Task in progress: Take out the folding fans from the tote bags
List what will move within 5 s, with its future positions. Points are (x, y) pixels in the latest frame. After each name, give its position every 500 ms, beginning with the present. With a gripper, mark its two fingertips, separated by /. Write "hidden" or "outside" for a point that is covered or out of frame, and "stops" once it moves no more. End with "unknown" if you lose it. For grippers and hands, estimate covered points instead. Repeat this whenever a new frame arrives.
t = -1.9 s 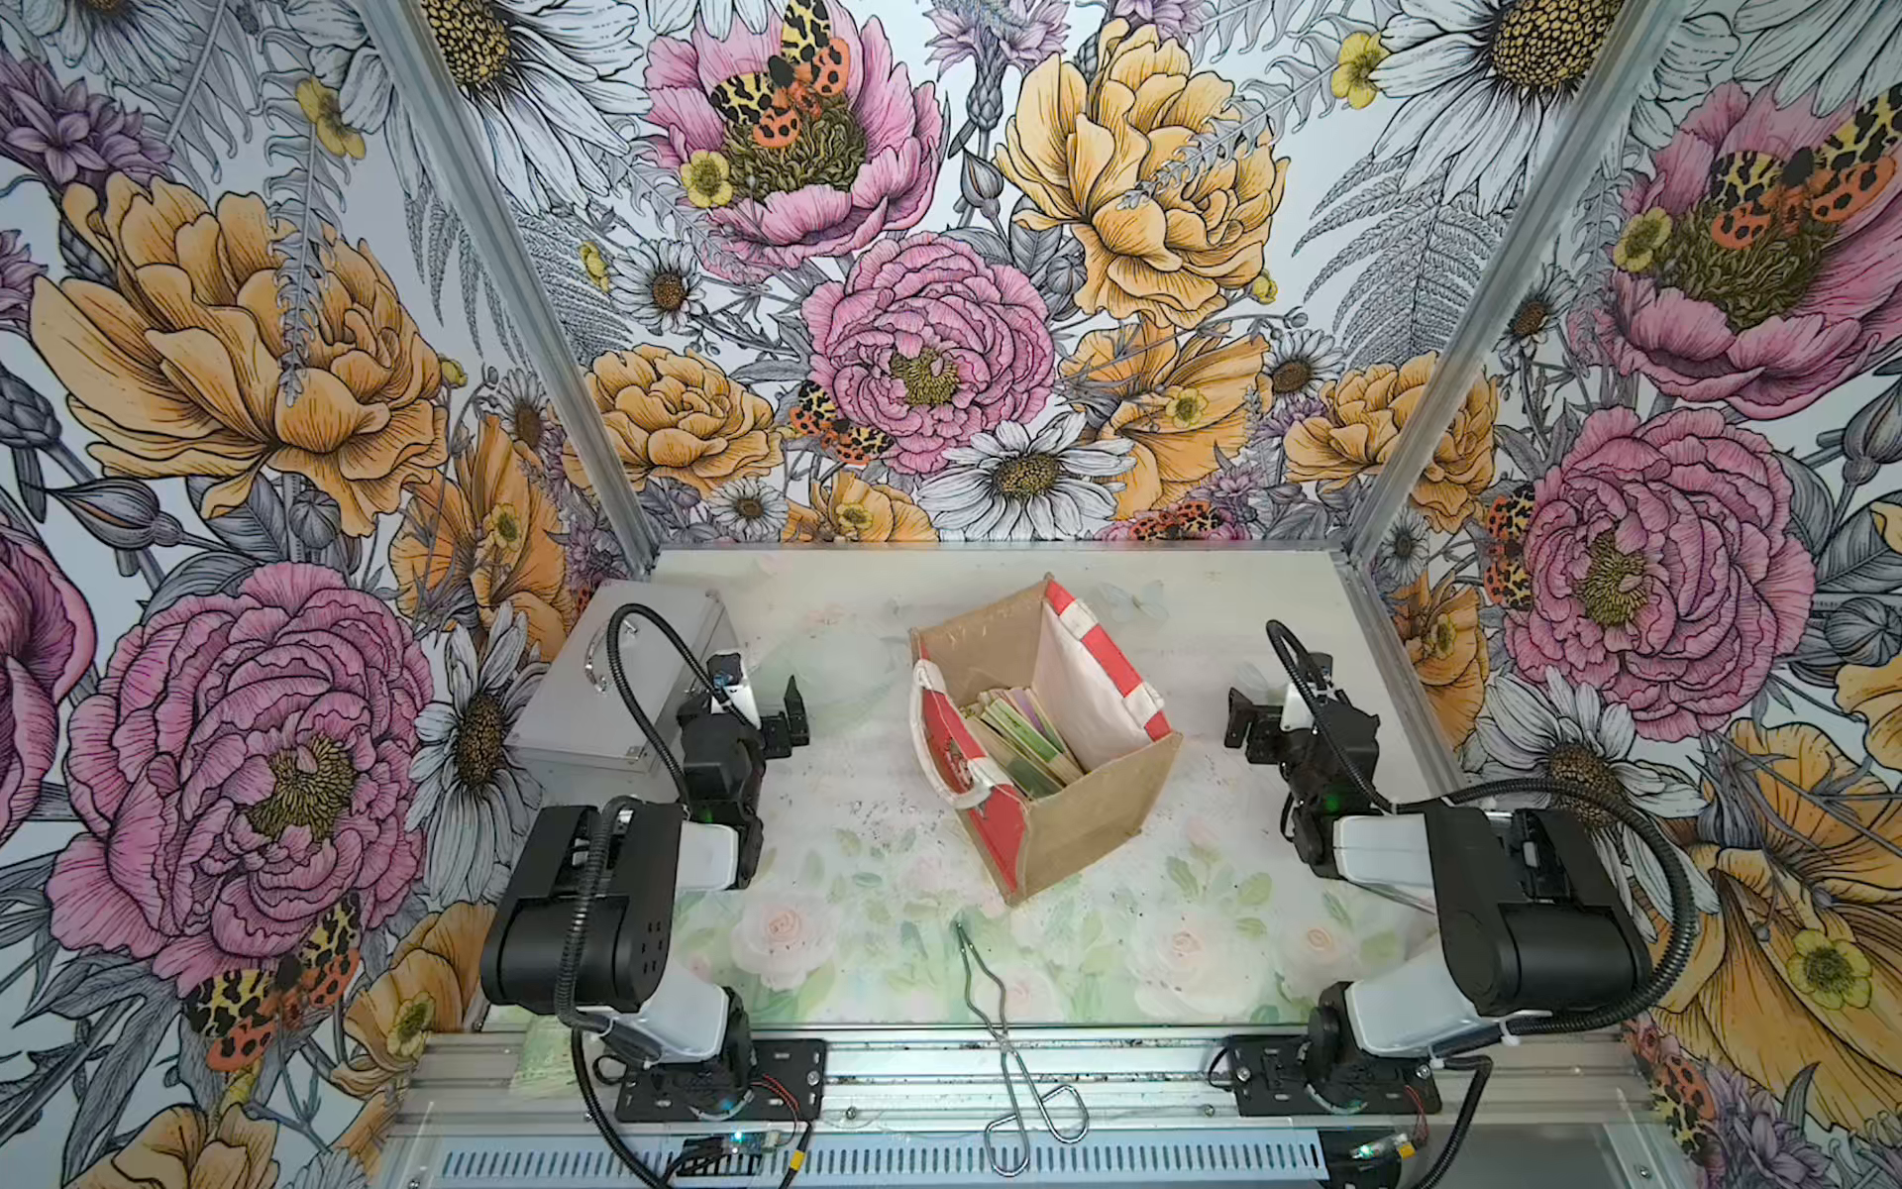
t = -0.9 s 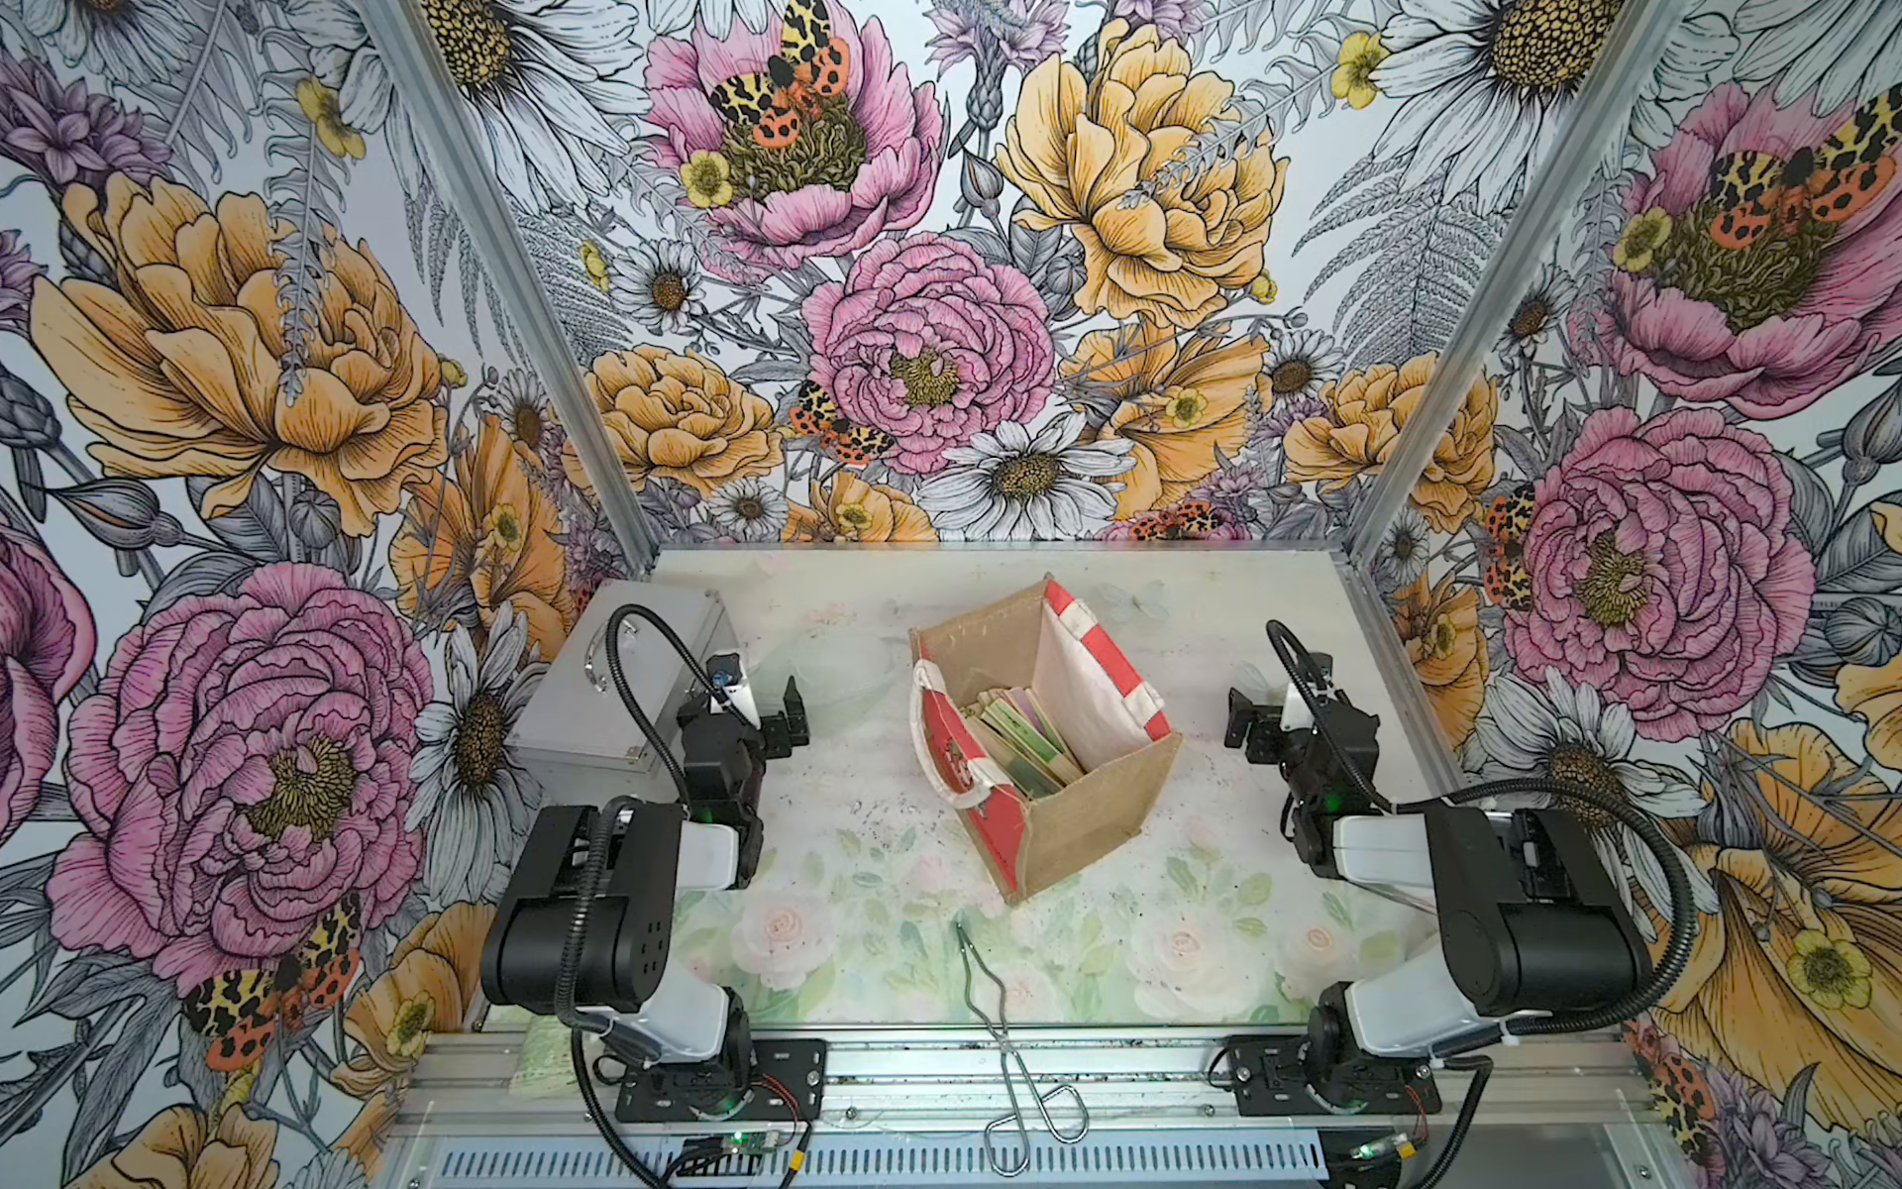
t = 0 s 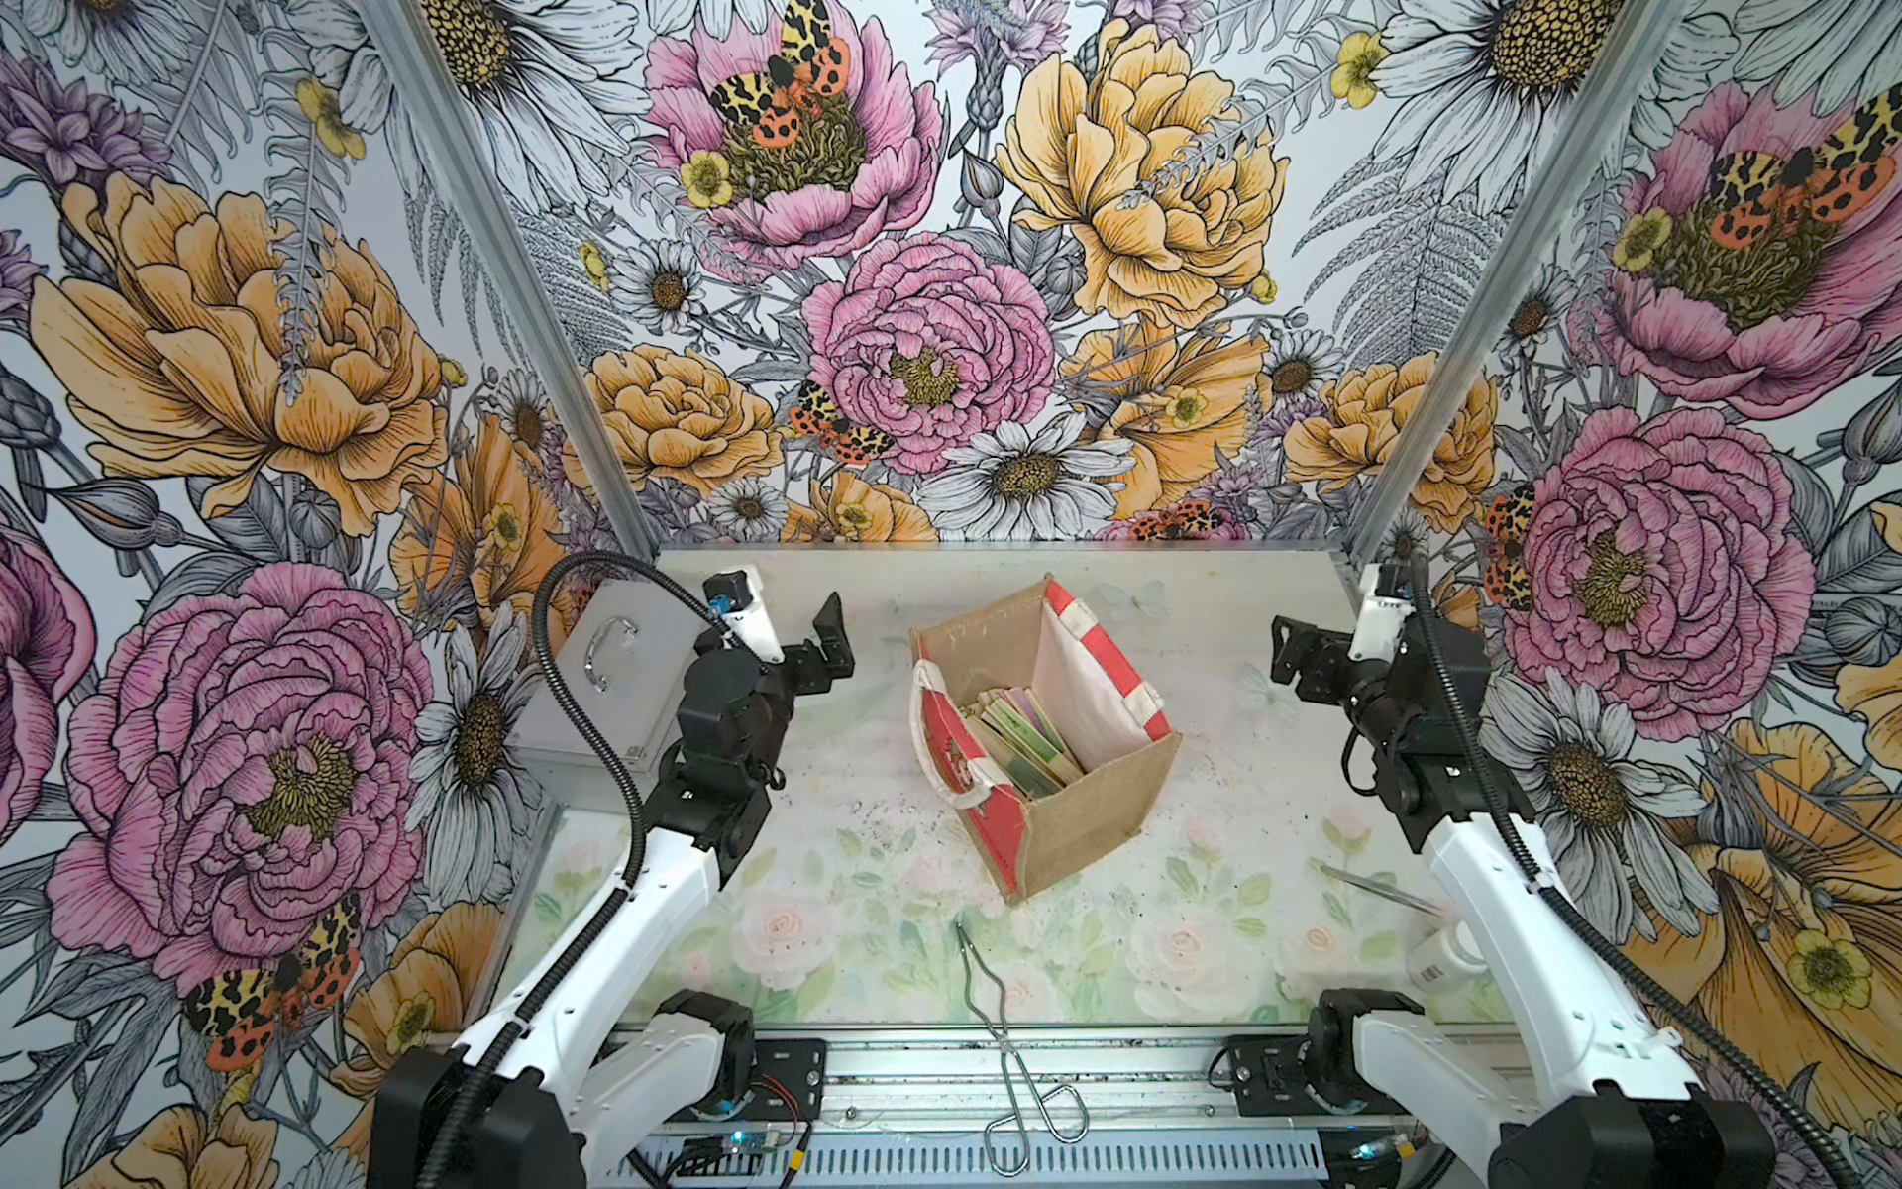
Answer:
burlap tote bag with red trim: (1043, 737) (1043, 737) (1027, 732) (1004, 699) (1007, 696) (1007, 696) (1007, 696) (1007, 696) (1002, 689) (1002, 633) (1008, 608)
folding fan with pink tassel: (1016, 734) (1016, 734) (1006, 729) (993, 693) (993, 693) (993, 693) (993, 693) (993, 693) (990, 686) (992, 626) (998, 597)
folding fan with green tassel: (1034, 734) (1034, 734) (1024, 729) (1010, 693) (1010, 693) (1010, 693) (1010, 693) (1010, 693) (1007, 686) (1005, 630) (1014, 606)
robot's left gripper: (751, 609)/(833, 600) (799, 718)/(875, 695) (842, 758)/(913, 734) (878, 701)/(942, 677) (793, 659)/(860, 624) (877, 687)/(941, 659) (896, 716)/(940, 695) (896, 675)/(931, 654) (920, 654)/(921, 653) (957, 534)/(958, 534) (1012, 596)/(1013, 598)
robot's right gripper: (1275, 620)/(1350, 632) (1190, 761)/(1251, 776) (1137, 801)/(1203, 805) (1072, 764)/(1133, 767) (1077, 753)/(1137, 754) (1111, 759)/(1173, 761) (1124, 762)/(1185, 764) (1128, 758)/(1188, 760) (1131, 759)/(1187, 762) (1144, 727)/(1188, 725) (1134, 739)/(1167, 738)

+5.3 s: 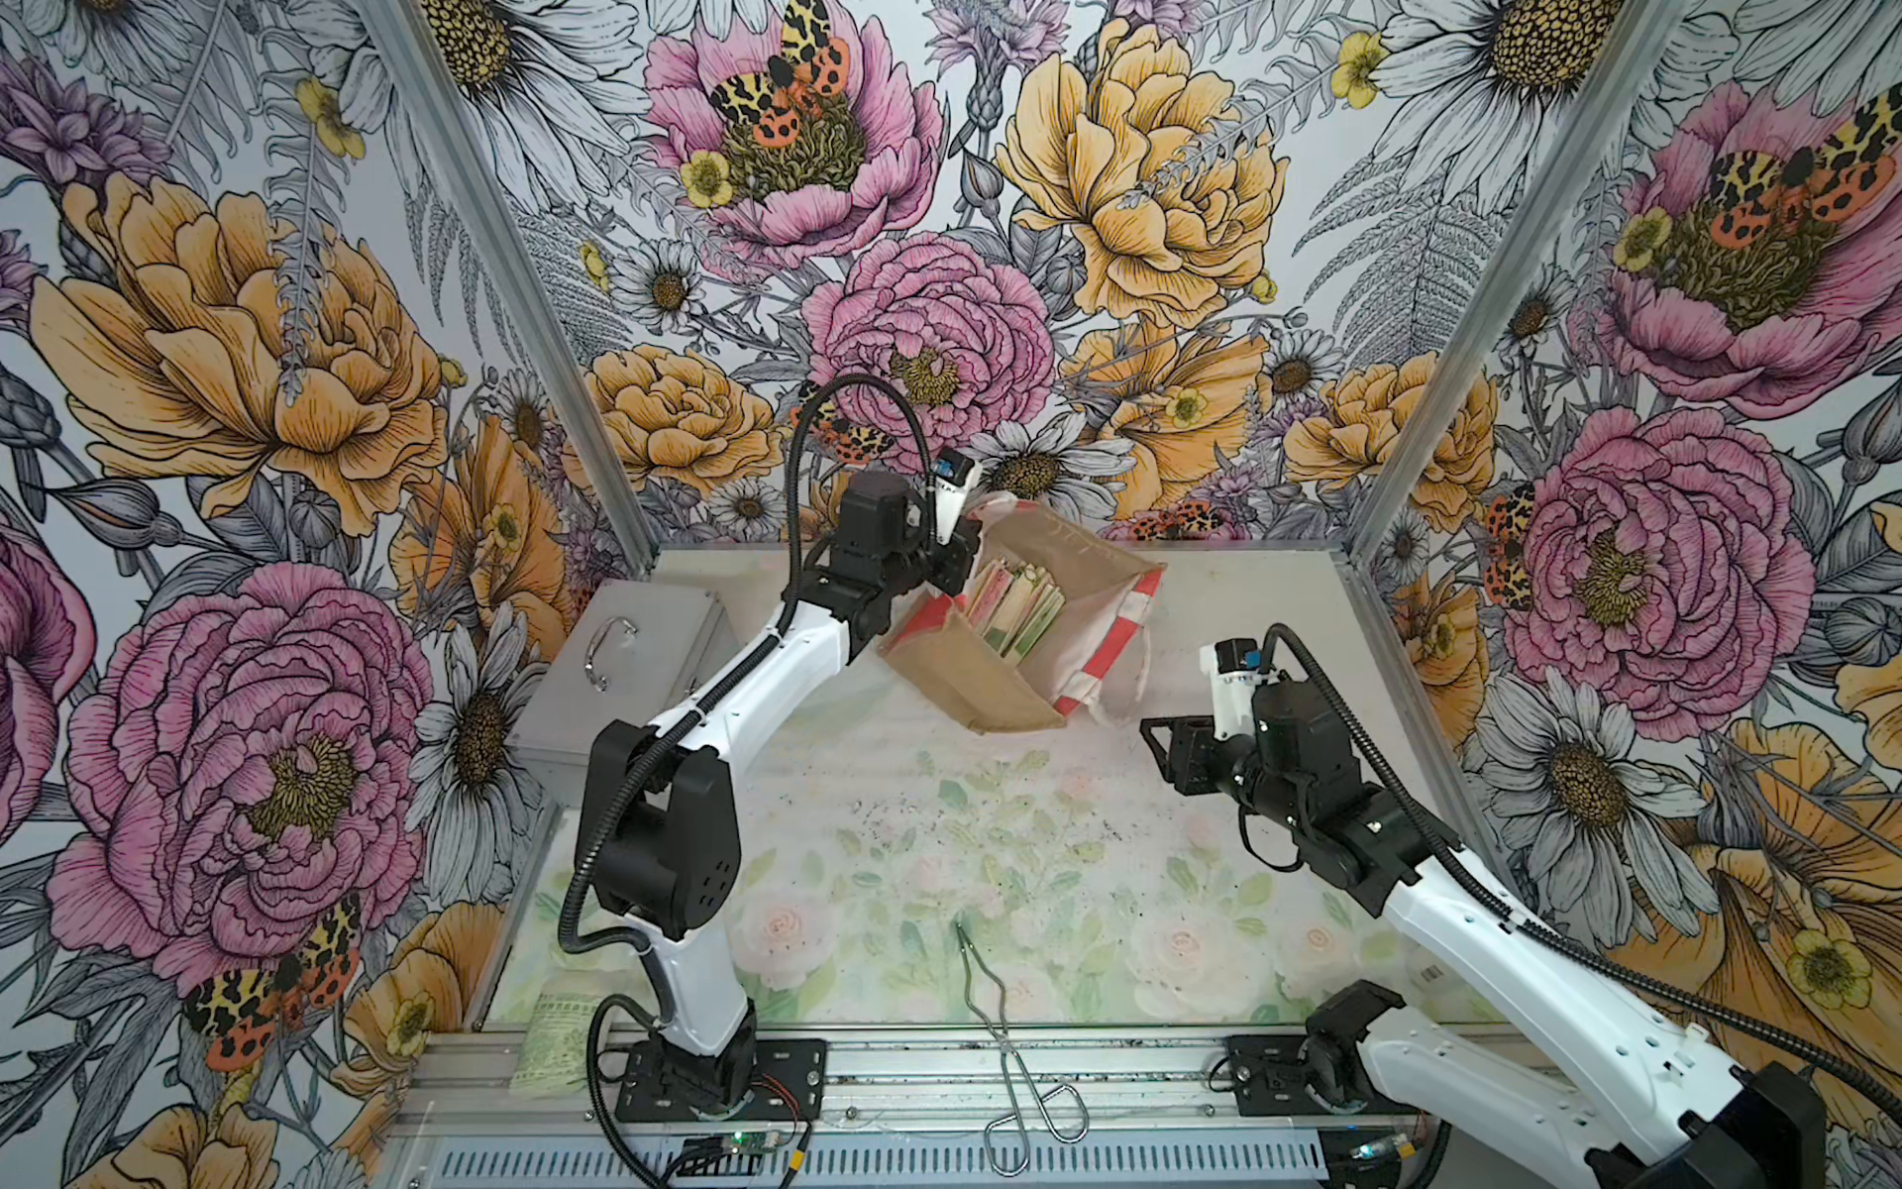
burlap tote bag with red trim: (1016, 612) (1047, 633) (1046, 626) (1041, 618) (1039, 631) (1022, 637) (1021, 639) (1020, 641) stops
folding fan with pink tassel: (1004, 600) (1049, 617) (1042, 612) (1029, 605) (1041, 613) (1030, 616) (1024, 618) (1019, 620) (1009, 623) (1012, 626) hidden
folding fan with green tassel: (1025, 612) (1060, 639) (1049, 632) (1034, 621) (1044, 630) (1033, 631) (1027, 633) (1022, 635) (1012, 636) (1013, 640) hidden
robot's left gripper: (984, 528)/(985, 529) (1056, 530)/(1058, 532) (1053, 514)/(1055, 515) (1008, 558)/(1010, 559) (1039, 564)/(1040, 565) (1036, 556)/(1037, 556) (1032, 552)/(1034, 553) (1034, 549)/(1035, 550) (1020, 553)/(1021, 553) (1020, 542)/(1022, 543) (1036, 544)/(1038, 545)
robot's right gripper: (1140, 727)/(1173, 725) (1111, 667)/(1138, 664) (1069, 694)/(1089, 694) (1075, 728)/(1095, 728) (1055, 692)/(1076, 690) (1046, 711)/(1071, 707) (1048, 713)/(1073, 706) (1007, 701)/(1031, 693) (1026, 733)/(1049, 727) (1027, 711)/(1050, 698) (1012, 667)/(1038, 643)

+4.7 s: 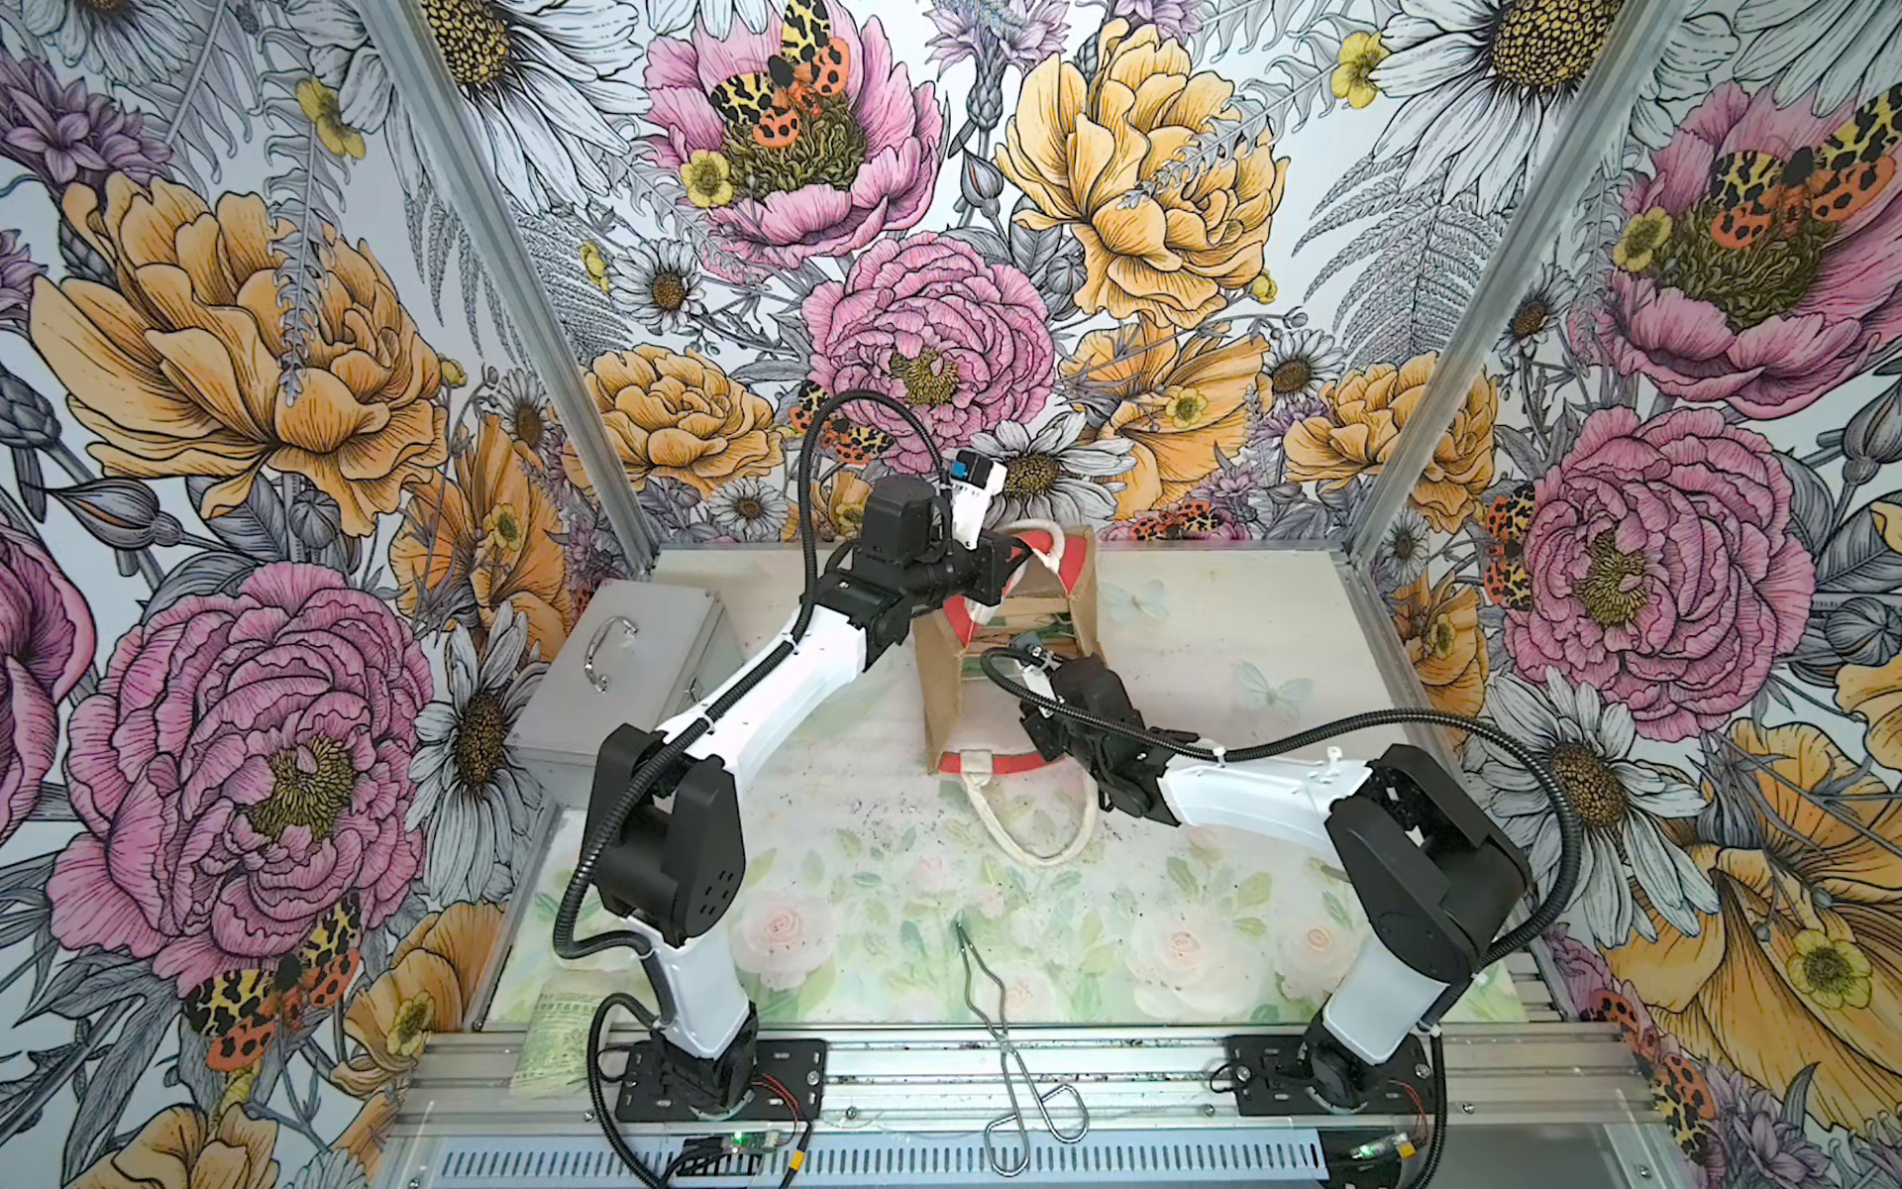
folding fan with pink tassel: (1016, 627) hidden hidden hidden hidden hidden (996, 651) (1013, 655) (1066, 634) (1161, 591) (1207, 614)
robot's left gripper: (1028, 547)/(1029, 548) (1042, 551)/(1043, 551) (1046, 559)/(1047, 559) (1049, 565)/(1050, 565) (1048, 569)/(1049, 570) (1048, 571)/(1049, 572) (1041, 563)/(1042, 564) (1027, 557)/(1029, 557) (1016, 552)/(1017, 553) (983, 540)/(984, 540) (961, 512)/(963, 512)
robot's right gripper: (1027, 693)/(1050, 677) (1008, 663)/(1033, 634) (1009, 660)/(1029, 630) (1013, 669)/(1025, 647) (1015, 666)/(1018, 659) (1015, 673)/(1018, 669) (1030, 677)/(1033, 673) (1038, 691)/(1041, 687) (1040, 666)/(1045, 661) (1120, 622)/(1126, 618) (1283, 584)/(1289, 585)

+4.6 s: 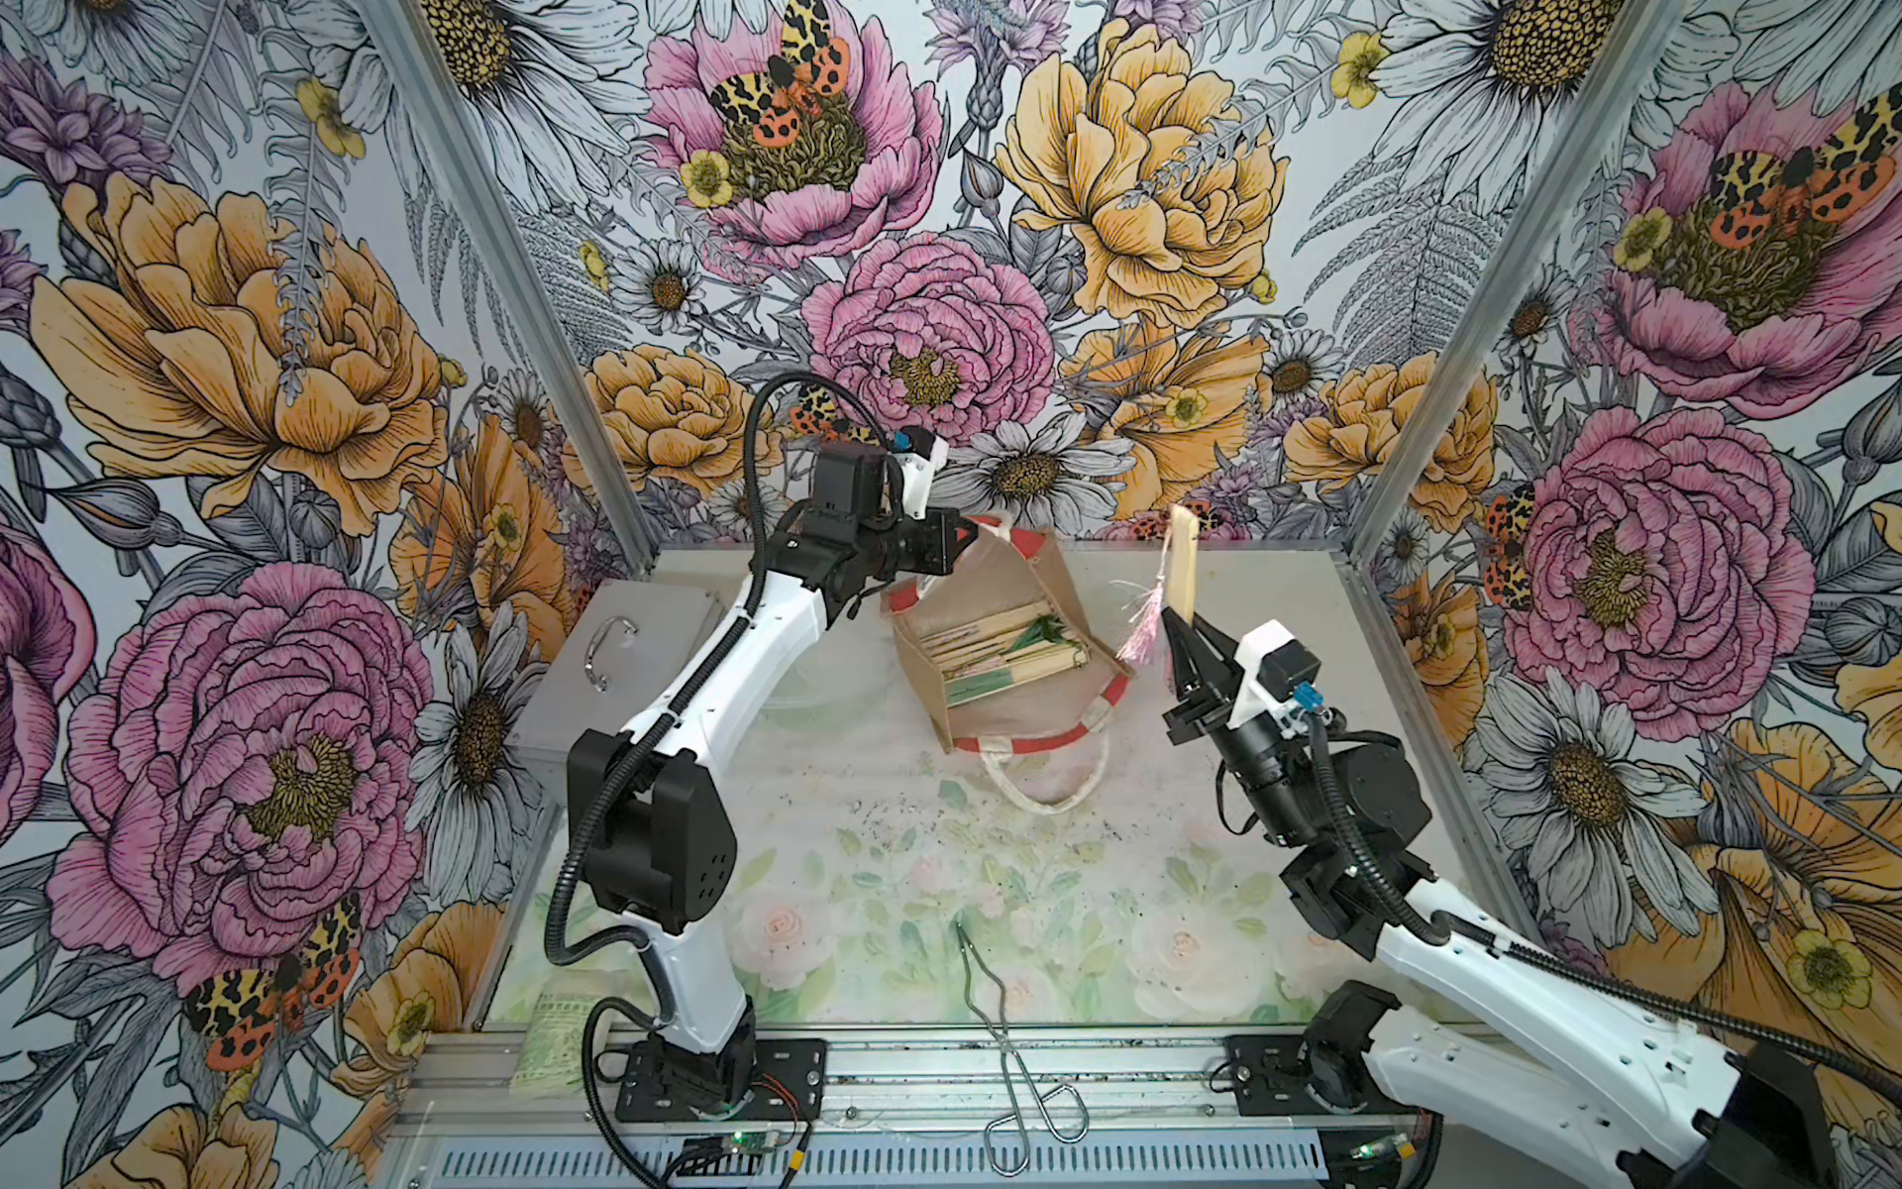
folding fan with pink tassel: (1180, 583) (1213, 622) (1247, 661) (1230, 699) stops
robot's left gripper: (973, 532)/(975, 532) (962, 504)/(964, 504) (981, 513)/(983, 514) (1008, 509)/(1009, 510) (1029, 534)/(1031, 535) (1028, 535)/(1030, 535) (1020, 545)/(1022, 545) (1015, 543)/(1017, 543) (1023, 561)/(1025, 561) (1031, 580)/(1033, 580) (1031, 589)/(1033, 589)
robot's right gripper: (1164, 610)/(1171, 607) (1284, 591)/(1290, 592) (1249, 664)/(1253, 667) (1234, 682)/(1244, 689) (1229, 656)/(1247, 667) (1070, 704)/(1082, 702) (992, 704)/(1005, 701) (990, 693)/(999, 692) (1006, 685)/(1016, 687) (996, 653)/(1009, 664) (1005, 640)/(1019, 660)

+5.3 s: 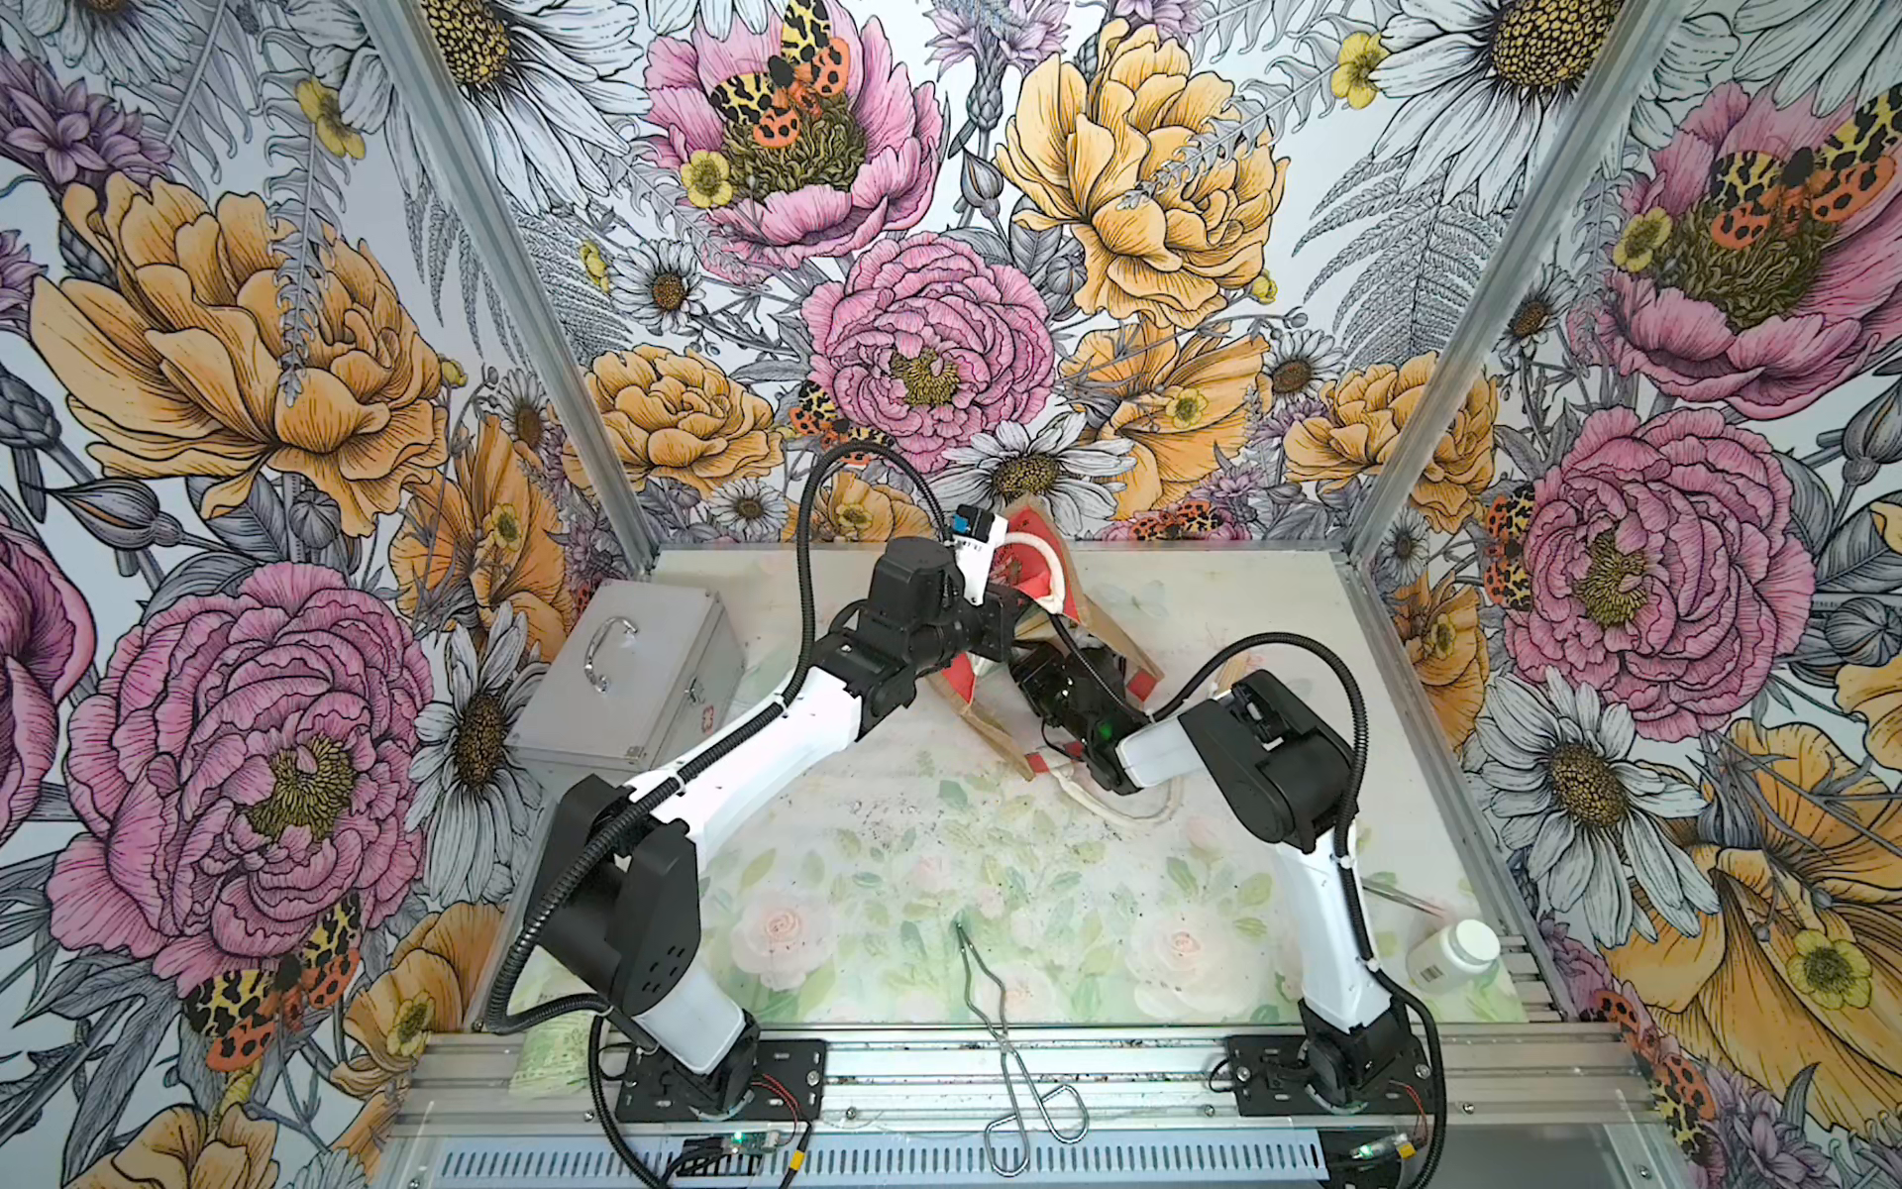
burlap tote bag with red trim: (1043, 648) (1052, 648) (1046, 650) (1031, 653) (1016, 656) (1004, 655) stops
folding fan with green tassel: hidden hidden hidden hidden (1019, 627) (1007, 635) (999, 642) (1037, 648) (1165, 629) (1241, 659) (1222, 698)
robot's left gripper: (1028, 597)/(1030, 598) (1031, 600)/(1033, 600) (1032, 602)/(1034, 602) (1029, 592)/(1030, 592) (1019, 576)/(1020, 576) (1017, 578)/(1018, 579) (995, 569)/(997, 569) stops
robot's right gripper: (1011, 641)/(1022, 662) (1019, 634)/(1027, 652) (1020, 632)/(1026, 642) (1017, 626)/(1022, 634) (981, 635)/(989, 640) (969, 642)/(979, 643) (968, 667)/(981, 662) (1003, 675)/(1017, 666) (1129, 633)/(1146, 626) (1247, 644)/(1266, 652) (1215, 687)/(1231, 698)

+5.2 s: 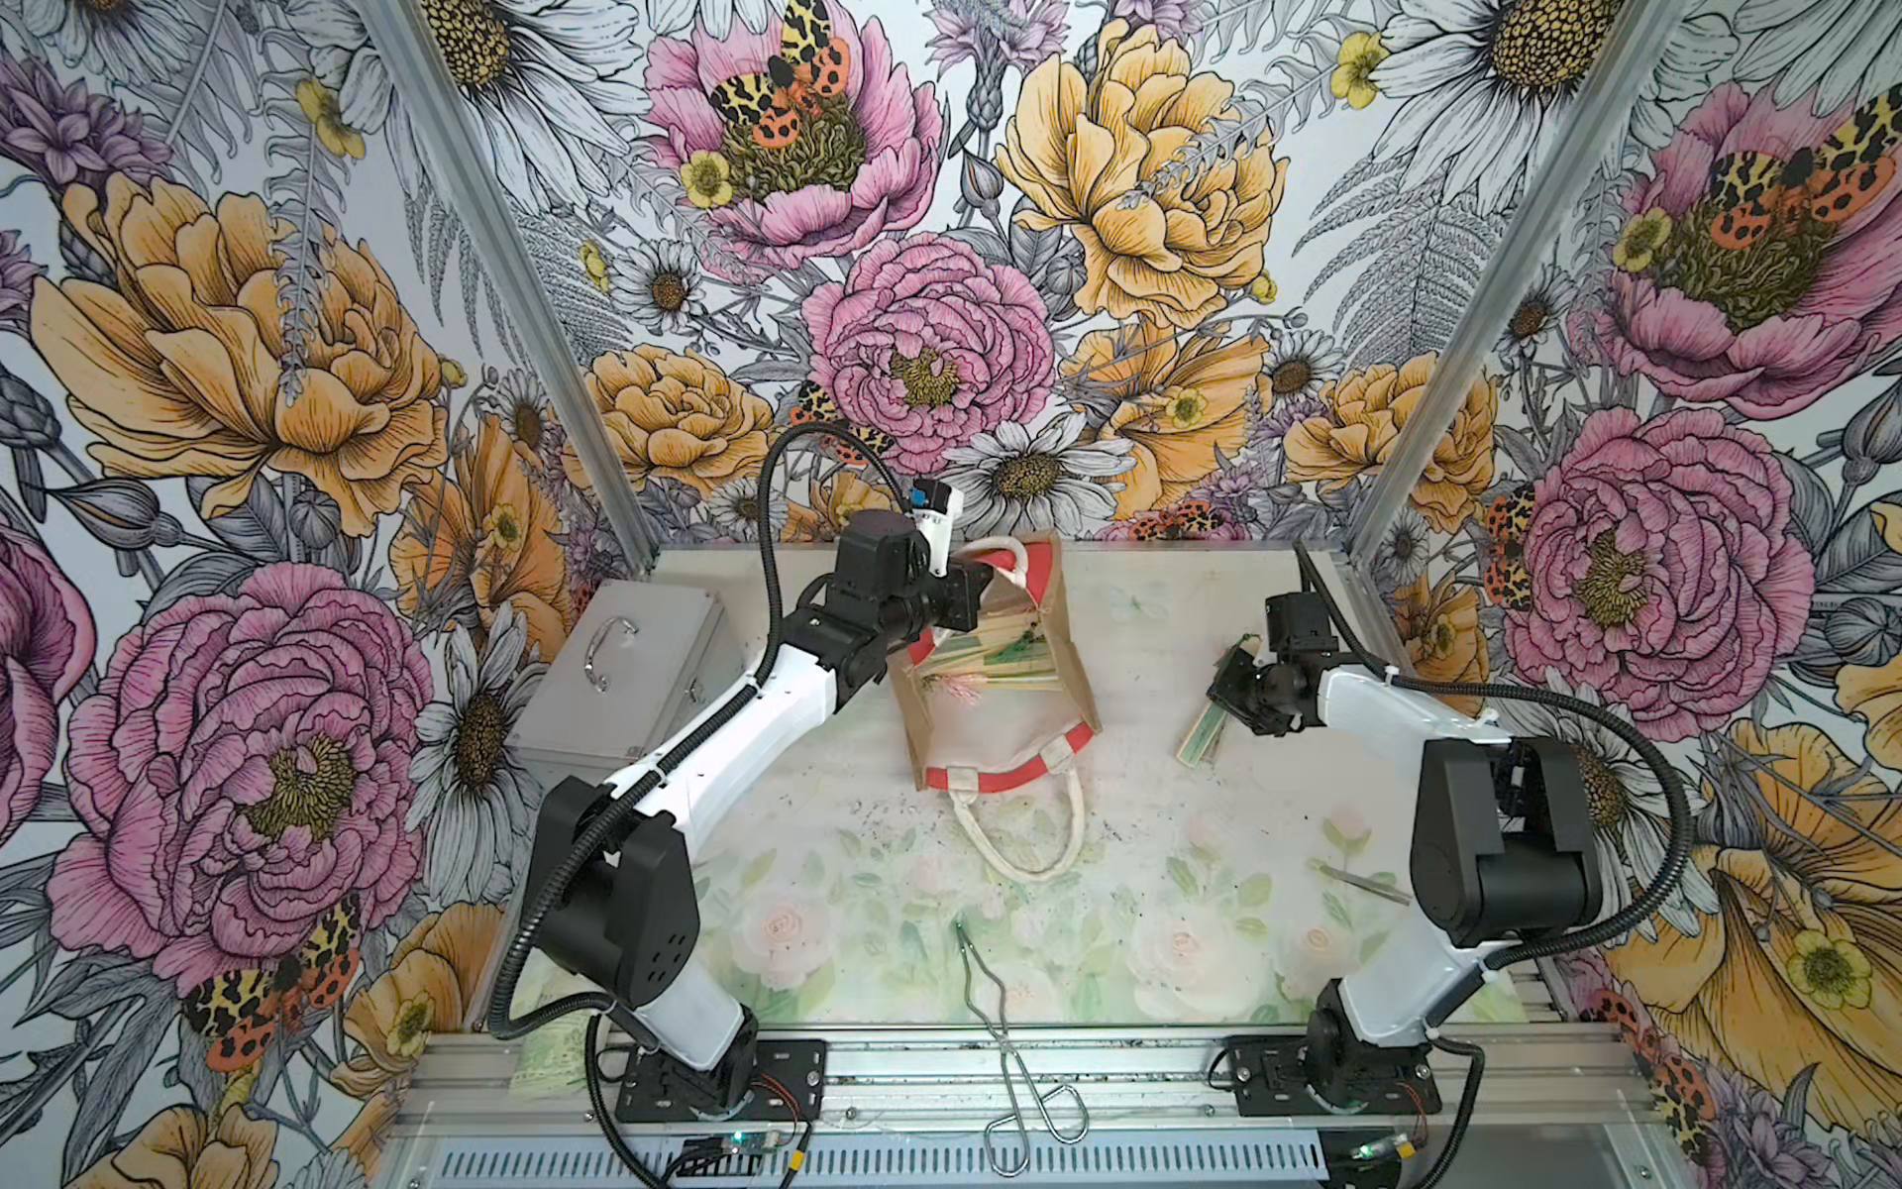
robot's left gripper: (988, 572)/(990, 572) (990, 577)/(992, 577) (990, 577)/(991, 577) (990, 578)/(991, 578) (987, 576)/(989, 577) (987, 577)/(989, 577) (989, 578)/(991, 578) (999, 590)/(1001, 590) (1014, 612)/(1015, 612) stops
robot's right gripper: (1210, 691)/(1227, 703) (1216, 660)/(1251, 683) (1106, 678)/(1132, 670) (950, 724)/(976, 701) (971, 701)/(1001, 685) (979, 698)/(1008, 693) (980, 691)/(1006, 692) (989, 680)/(1007, 691) (994, 664)/(1004, 679) (1006, 647)/(1011, 662) (1010, 647)/(1013, 656)

